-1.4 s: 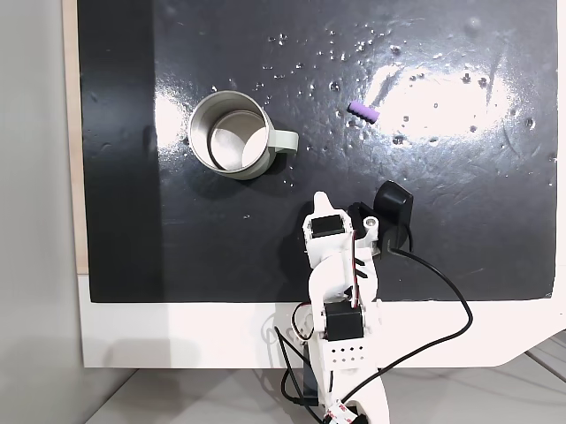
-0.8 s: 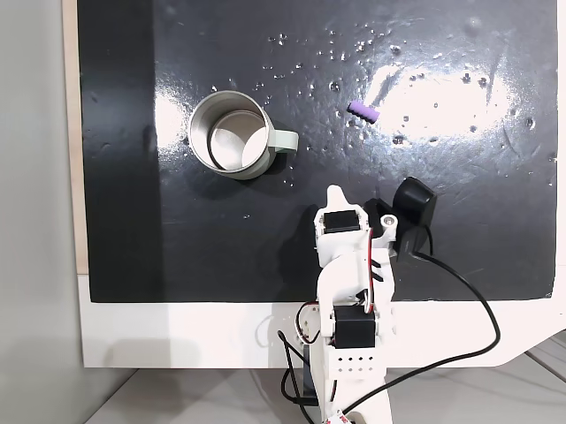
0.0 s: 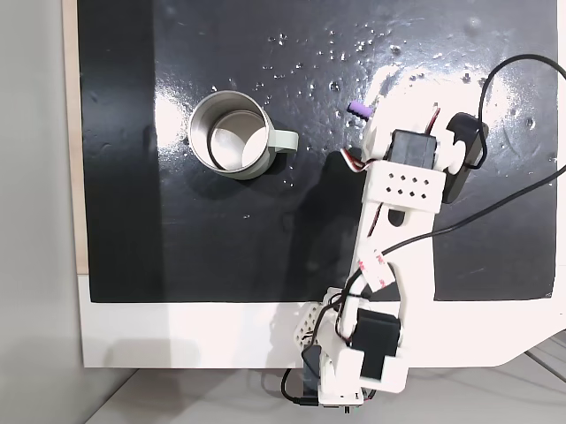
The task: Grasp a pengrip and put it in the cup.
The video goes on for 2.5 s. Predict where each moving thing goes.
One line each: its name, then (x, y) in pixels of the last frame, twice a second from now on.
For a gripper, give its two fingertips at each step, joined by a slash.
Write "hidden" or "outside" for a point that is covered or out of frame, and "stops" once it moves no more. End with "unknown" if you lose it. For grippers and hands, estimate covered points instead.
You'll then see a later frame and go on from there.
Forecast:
gripper: (381, 131)/(381, 131) (391, 115)/(396, 100) (377, 107)/(383, 83) (365, 114)/(370, 89) (365, 119)/(366, 114) (363, 111)/(363, 110)

